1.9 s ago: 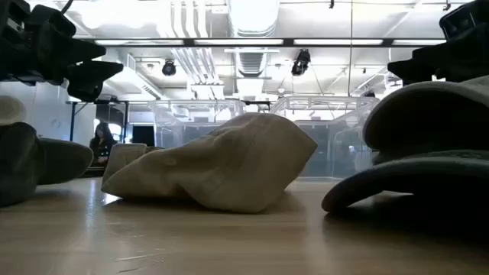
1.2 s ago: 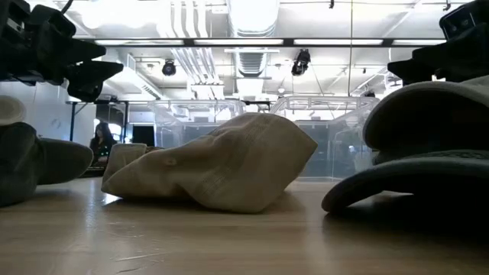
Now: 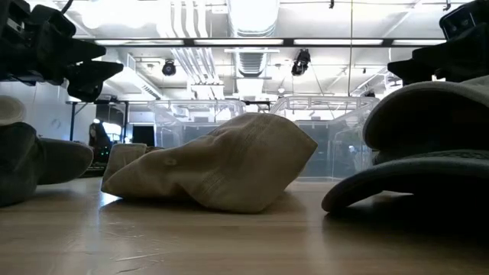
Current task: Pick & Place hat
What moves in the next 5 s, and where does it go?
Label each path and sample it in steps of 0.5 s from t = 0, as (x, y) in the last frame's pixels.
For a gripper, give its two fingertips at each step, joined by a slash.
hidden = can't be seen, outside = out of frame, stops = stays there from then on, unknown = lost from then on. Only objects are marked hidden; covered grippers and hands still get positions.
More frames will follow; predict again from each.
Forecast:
beige baseball cap: (218, 164) (218, 164) (218, 164) (218, 164) (218, 164) (218, 164) (172, 111) (171, 62) (212, 81) (197, 138) (195, 153)
clear plastic bin: (197, 141) (197, 141) (197, 141) (197, 141) (197, 141) (197, 141) (197, 141) (197, 141) (196, 140) (190, 139) (183, 139)
clear plastic bin: (319, 138) (319, 138) (319, 138) (319, 138) (319, 138) (319, 138) (319, 138) (319, 138) (319, 138) (313, 138) (305, 137)
robot's left gripper: (120, 74)/(106, 61) (120, 74)/(106, 61) (122, 56)/(111, 30) (127, 60)/(121, 35) (126, 72)/(123, 47) (124, 81)/(122, 57) (125, 78)/(122, 53) (124, 65)/(118, 38) (123, 48)/(116, 21) (116, 13)/outside (75, 20)/outside
robot's right gripper: (411, 56)/(388, 68) (382, 57)/(379, 85) (375, 47)/(373, 73) (362, 65)/(376, 90) (310, 95)/(334, 120) (275, 161)/(304, 183) (263, 150)/(264, 151) (232, 18)/(232, 18) (253, 65)/(253, 65) (215, 108)/(221, 112) (187, 24)/(202, 38)

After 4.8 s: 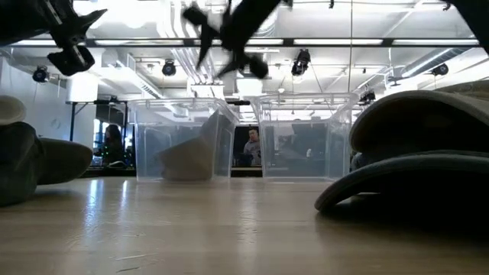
beige baseball cap: (8, 112) (8, 112) (8, 112) (8, 112) (6, 105) (32, 86) (63, 72) (86, 64) (110, 56) (133, 46) (176, 83)
dark grey baseball cap: (32, 162) (32, 162) (32, 162) (32, 162) (32, 161) (72, 166) (102, 169) (107, 168) stops
robot's left gripper: (109, 15)/outside (12, 42)/outside outside outside outside (63, 34)/(62, 34) outside outside outside outside outside
robot's right gripper: (197, 67)/(210, 77) (205, 7)/(218, 22) (214, 27)/(229, 42) (215, 35)/(230, 49) (215, 35)/(230, 48) (209, 6)/(223, 28) outside/(201, 2) outside outside outside (221, 45)/(221, 45)

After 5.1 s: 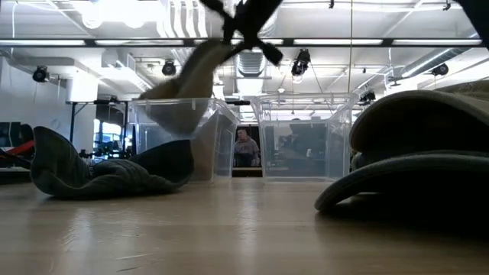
beige baseball cap: (186, 93) (195, 108) (190, 112) (191, 116) (197, 118) stops
dark grey baseball cap: (109, 168) (96, 170) (96, 170) (96, 170) (96, 170) (95, 157) (90, 124) (125, 51) (165, 24) (196, 26) (216, 33)
robot's left gripper: outside (101, 5)/outside (98, 17)/outside (55, 69)/(40, 49) (26, 122)/outside (39, 162)/(5, 178) (24, 168)/(24, 168) (55, 15)/(55, 15) (106, 18)/(106, 18) (145, 16)/(145, 16) (157, 9)/(156, 10)
robot's right gripper: (217, 63)/(217, 63) (218, 88)/(223, 91) (204, 86)/(214, 92) (194, 57)/(205, 64) (201, 51)/(212, 58) (201, 51)/(211, 57) (196, 35)/(206, 48) (201, 10)/(207, 27) (216, 0)/(224, 24) (208, 6)/(218, 31) (211, 26)/(214, 33)

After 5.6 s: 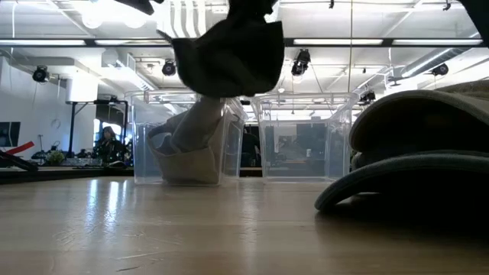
dark grey baseball cap: (228, 55) (296, 46) (302, 121) (308, 141) (312, 153) stops
beige baseball cap: (433, 121) (433, 121) (433, 121) (433, 121) (433, 121) (431, 121) (427, 122) (423, 122) (421, 107) (421, 88) (401, 61)
dark grey baseball cap: (419, 181) (419, 181) (419, 181) (419, 181) (419, 181) (416, 181) (410, 181) (405, 182) (399, 181) (393, 181) (386, 179)
robot's left gripper: (161, 0)/(155, 11) (126, 29)/(140, 23) (101, 58)/(120, 51) (101, 55)/(120, 48) (111, 47)/(126, 37) (156, 52)/(149, 57) (236, 28)/(231, 22) (339, 73)/(344, 81) (362, 116)/(370, 136) (401, 51)/(406, 54) (341, 23)/(341, 23)
robot's right gripper: (221, 38)/(222, 38) (303, 21)/(303, 21) (321, 86)/(321, 86) (322, 115)/(328, 116) (305, 56)/(312, 61) (431, 59)/(439, 66) outside outside outside outside outside/(433, 1)

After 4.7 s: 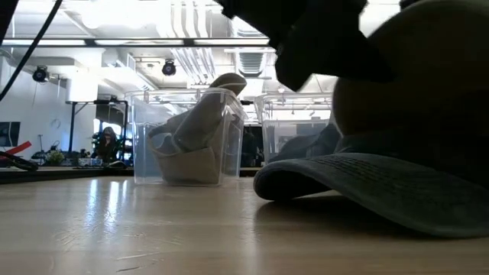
beige baseball cap: (192, 157) (192, 157) (192, 157) (192, 157) (195, 158) (208, 161) stops
beige baseball cap: (199, 119) (199, 119) (198, 120) (196, 123) (200, 124) (214, 130) (219, 131) stops
beige baseball cap: (420, 80) (348, 47) (227, 29) (172, 74) (179, 101) (196, 117) stops
dark grey baseball cap: (391, 180) (385, 178) (384, 177) (384, 177) (384, 177) (384, 177) (384, 177) (384, 177) (384, 177) (359, 197) (394, 100)
clear plastic bin: (186, 137) (186, 137) (186, 137) (186, 137) (188, 136) (199, 136) stops
robot's left gripper: (385, 72)/(386, 72) outside outside (157, 13)/(156, 13) (181, 61)/(180, 61) (202, 98)/(202, 98) (208, 32)/(200, 44) outside (196, 94)/(225, 14) (224, 197)/(260, 147) (308, 48)/(310, 44)
robot's right gripper: outside outside outside outside/(395, 10) (383, 17)/(386, 28) (382, 21)/(385, 31) (392, 12)/(396, 29) (447, 40)/(450, 64) (479, 123)/(485, 148) (440, 165)/(452, 203) (414, 31)/(415, 86)

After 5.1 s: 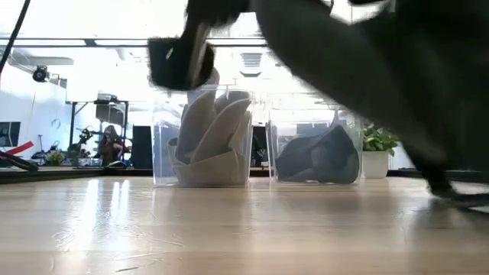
dark grey baseball cap: (401, 80) (315, 26) (298, 77) (306, 105) (310, 122) (308, 125) (305, 123) stops
robot's left gripper: (326, 12)/(327, 10) outside (286, 39)/(286, 39) (291, 63)/(295, 60) (317, 106)/(322, 103) (296, 77)/(306, 72) (259, 24)/(274, 12) outside outside (160, 2)/outside (135, 19)/outside
robot's right gripper: outside/(412, 5) outside outside outside outside outside outside outside outside outside/(392, 9) (401, 52)/(392, 68)

